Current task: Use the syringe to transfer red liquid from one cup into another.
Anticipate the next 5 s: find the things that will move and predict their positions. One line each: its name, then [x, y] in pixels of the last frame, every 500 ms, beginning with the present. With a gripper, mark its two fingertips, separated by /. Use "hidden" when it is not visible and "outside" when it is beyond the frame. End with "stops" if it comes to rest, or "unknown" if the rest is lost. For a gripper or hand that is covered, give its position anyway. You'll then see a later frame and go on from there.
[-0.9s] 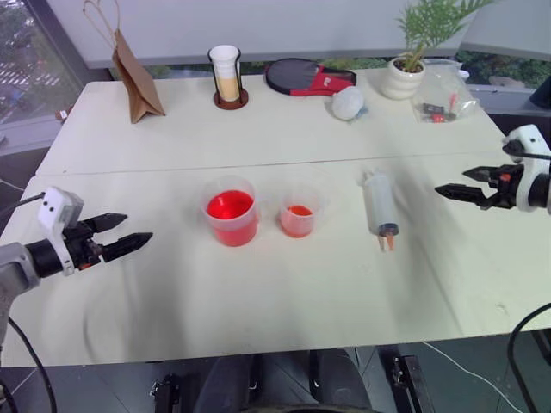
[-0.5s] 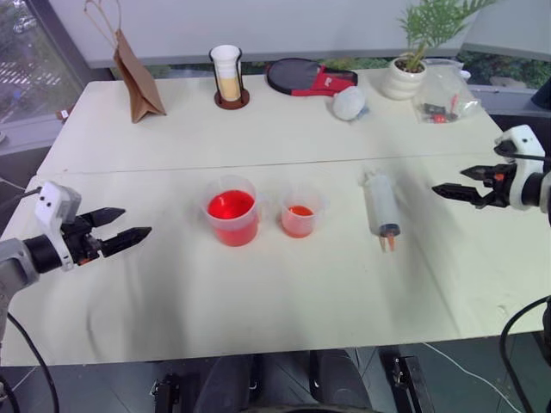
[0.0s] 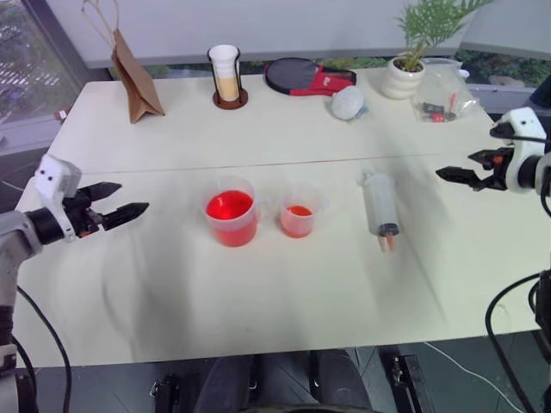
clear plastic syringe: [381, 204] [381, 204] [382, 204] [383, 204] [307, 33] [215, 123] [213, 148] [210, 157] [206, 164] [207, 167] [211, 156]
left gripper: [149, 204]/[122, 185] [186, 186]/[176, 150] [223, 211]/[220, 165] [216, 206]/[208, 163] [165, 162]/[146, 132] [146, 159]/[125, 127] [177, 147]/[158, 111] [181, 145]/[163, 108] [185, 138]/[167, 101] [196, 128]/[188, 108] [193, 124]/[191, 113]
right gripper: [435, 172]/[467, 157] [396, 162]/[408, 155] [368, 196]/[380, 185] [364, 198]/[380, 178] [297, 0]/[320, 0] [197, 128]/[222, 110] [195, 151]/[218, 132] [193, 161]/[216, 142] [189, 168]/[212, 148] [190, 171]/[213, 152] [194, 160]/[218, 143]

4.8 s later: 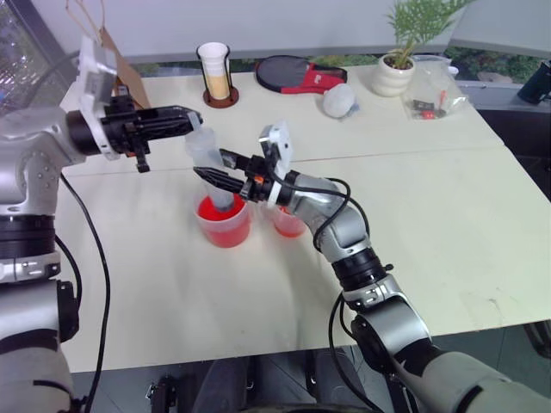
clear plastic syringe: [209, 166] [213, 141] [217, 115] [252, 81] [288, 83] [297, 128] [302, 133] [305, 138] [305, 140] [306, 143] [314, 121]
left gripper: [199, 124]/[199, 115] [184, 124]/[179, 110] [168, 123]/[160, 104] [167, 137]/[157, 118] [200, 107]/[189, 87] [267, 51]/[256, 27] [300, 74]/[297, 54] [310, 78]/[311, 66] [309, 86]/[309, 75] [308, 93]/[308, 84] [281, 91]/[275, 76]
right gripper: [193, 169]/[215, 151] [197, 148]/[221, 131] [201, 126]/[227, 111] [235, 79]/[265, 67] [272, 75]/[303, 66] [279, 132]/[307, 122] [284, 137]/[312, 127] [287, 141]/[314, 131] [288, 142]/[315, 130] [288, 142]/[316, 130] [297, 118]/[326, 106]

